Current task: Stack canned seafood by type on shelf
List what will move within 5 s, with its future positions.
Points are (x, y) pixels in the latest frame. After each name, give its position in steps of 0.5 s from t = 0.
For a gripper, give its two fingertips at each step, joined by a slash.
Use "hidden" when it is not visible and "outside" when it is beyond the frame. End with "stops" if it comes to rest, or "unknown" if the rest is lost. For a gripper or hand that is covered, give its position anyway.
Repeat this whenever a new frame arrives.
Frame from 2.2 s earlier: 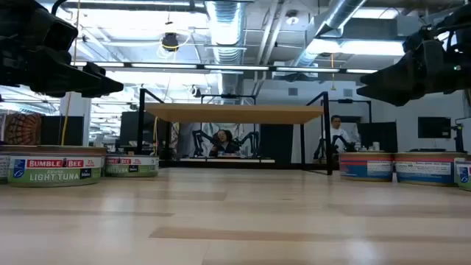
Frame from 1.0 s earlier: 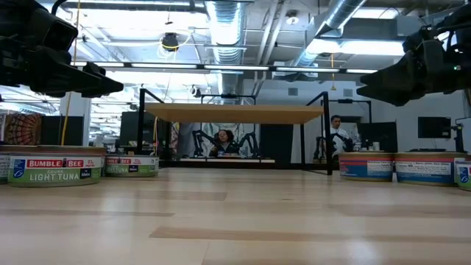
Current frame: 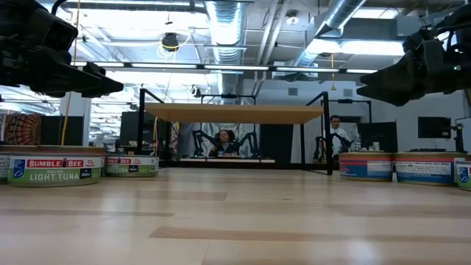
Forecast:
robot's left gripper: (117, 101)/(98, 99) (117, 101)/(98, 99) (117, 101)/(98, 99) (126, 53)/(110, 44) (127, 18)/(115, 2) (132, 35)/(130, 20) (140, 48)/(126, 33) (158, 68)/(149, 56) (163, 69)/(152, 60) stops
robot's right gripper: (359, 84)/(356, 95) (359, 84)/(356, 95) (359, 84)/(356, 95) (358, 79)/(356, 92) (359, 67)/(355, 90) (361, 92)/(358, 108) (354, 110)/(353, 119) (361, 141)/(358, 138) (366, 167)/(360, 156) (360, 164)/(358, 161) (371, 165)/(368, 162)

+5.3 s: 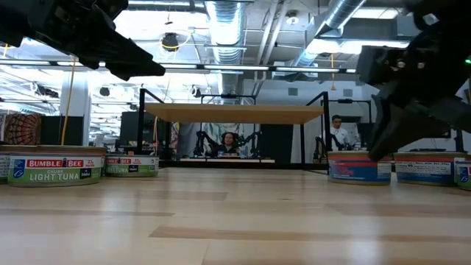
blue and pink salmon can: (359, 168) (363, 168) (363, 168) (361, 168) (365, 155) (350, 155) (346, 155) stops
robot's left gripper: (163, 70)/(152, 61) (163, 70)/(152, 60) (163, 70)/(152, 60) (164, 73)/(157, 65) (163, 74)/(156, 67) (162, 77)/(154, 70) (164, 75)/(159, 66) (164, 76)/(159, 68) (164, 76)/(159, 67) (164, 76)/(158, 67) (162, 80)/(156, 73)
robot's right gripper: (373, 159)/(370, 155) (360, 125)/(356, 124) (367, 142)/(366, 143) (362, 160)/(362, 160) (381, 166)/(382, 166) (378, 134)/(380, 134) (337, 121)/(349, 123) (337, 108)/(349, 104) (340, 125)/(356, 121) (333, 149)/(350, 140) (339, 153)/(346, 146)

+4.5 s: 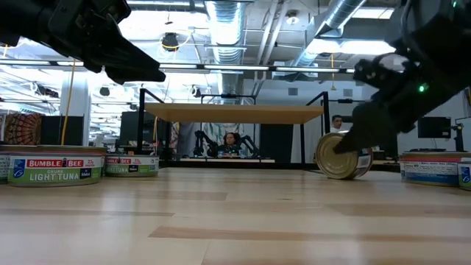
blue and pink salmon can: (344, 155) (344, 152) (283, 77) (282, 84) (281, 92) (280, 96) stops
blue and pink salmon can: (438, 169) (438, 169) (438, 169) (438, 169) (438, 169) (438, 169) (438, 169) (434, 169) (426, 165) (422, 160) (419, 155)
robot's left gripper: (164, 76)/(158, 67) (162, 80)/(156, 73) (163, 80)/(160, 75) (165, 77)/(162, 69) (164, 76)/(160, 68) (160, 79)/(152, 69) (162, 75)/(154, 63) (163, 73)/(155, 60) (163, 73)/(155, 60) (163, 73)/(155, 60) (161, 73)/(151, 59)
robot's right gripper: (333, 149)/(350, 140) (339, 153)/(346, 146) (284, 81)/(287, 71) (281, 99)/(281, 84) (282, 100)/(283, 78) (302, 85)/(302, 80) (385, 126)/(377, 120) (401, 151)/(395, 143) (391, 169)/(385, 161) (356, 143)/(351, 139) (393, 121)/(405, 123)

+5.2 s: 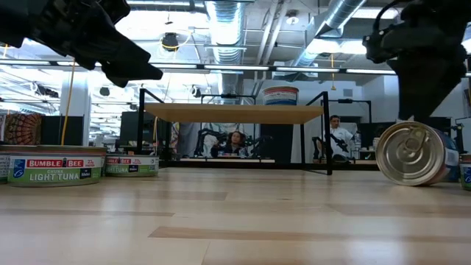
blue and pink salmon can: (417, 153) (414, 153) (371, 128) (303, 73) (287, 58) (280, 70) (280, 72) (280, 74) (283, 74) stops
robot's left gripper: (160, 73)/(149, 59) (157, 71)/(143, 55) (157, 71)/(144, 55) (167, 55)/(157, 41) (187, 5)/outside (188, 25)/(184, 17) (187, 22)/(182, 13) stops
robot's right gripper: (403, 120)/(418, 123) (409, 152)/(421, 155) (394, 144)/(398, 146) (306, 73)/(312, 85) (292, 53)/(297, 68) (278, 64)/(286, 78) (273, 61)/(280, 76) (278, 66)/(287, 80) (279, 65)/(287, 80) (279, 72)/(285, 85) (276, 56)/(280, 73)

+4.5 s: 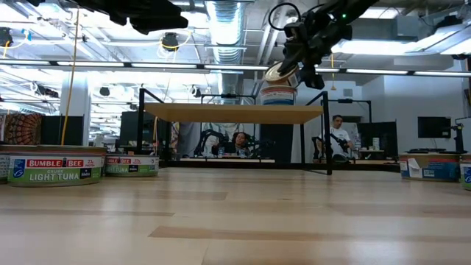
blue and pink salmon can: (278, 96) (280, 98) (283, 99) (285, 101) (285, 101) (286, 101) (289, 101) (289, 101) (284, 98) stops
blue and pink salmon can: (283, 75) (284, 75) (285, 75) (286, 74) (282, 79) (284, 82) (288, 84) (289, 84) (284, 81) stops
robot's left gripper: (186, 23)/(180, 15) (186, 24)/(180, 15) (187, 20)/(180, 10) (187, 19)/(181, 8) (186, 19)/(179, 9) (185, 24)/(177, 14) (184, 25)/(177, 15) (184, 25)/(177, 15) (185, 24)/(177, 13) (184, 25)/(176, 14) (180, 32)/(172, 21)
robot's right gripper: (279, 72)/(285, 85) (276, 56)/(280, 73) (277, 70)/(284, 85) (277, 65)/(282, 79) (275, 68)/(281, 81) (276, 78)/(283, 93) (280, 81)/(292, 100) (283, 81)/(297, 97) (281, 80)/(296, 96) (288, 57)/(301, 72) (355, 73)/(368, 79)

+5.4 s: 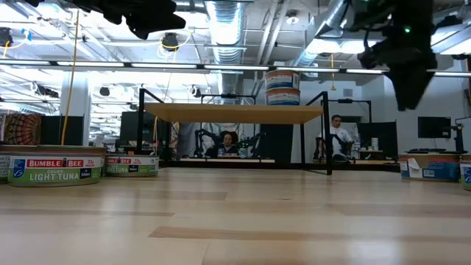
blue and pink salmon can: (431, 167) (431, 167) (431, 167) (428, 165) (421, 155) (425, 155) (425, 155) (423, 155) (407, 152) (324, 57) (287, 45)
robot's left gripper: (183, 23)/(176, 10) (183, 23)/(175, 10) (183, 23)/(174, 9) (182, 22)/(173, 7) (182, 17)/outside (181, 14)/outside (180, 14)/outside (179, 17)/outside (180, 18)/(168, 1) (181, 13)/(171, 0) (181, 12)/(172, 2)
robot's right gripper: (405, 112)/(414, 109) (421, 133)/(424, 116) (419, 151)/(421, 130) (417, 176)/(418, 157) (412, 180)/(415, 165) (405, 105)/(416, 102) (417, 117)/(426, 121) (425, 142)/(432, 145) (399, 140)/(405, 147) (322, 44)/(326, 60) (284, 30)/(288, 47)

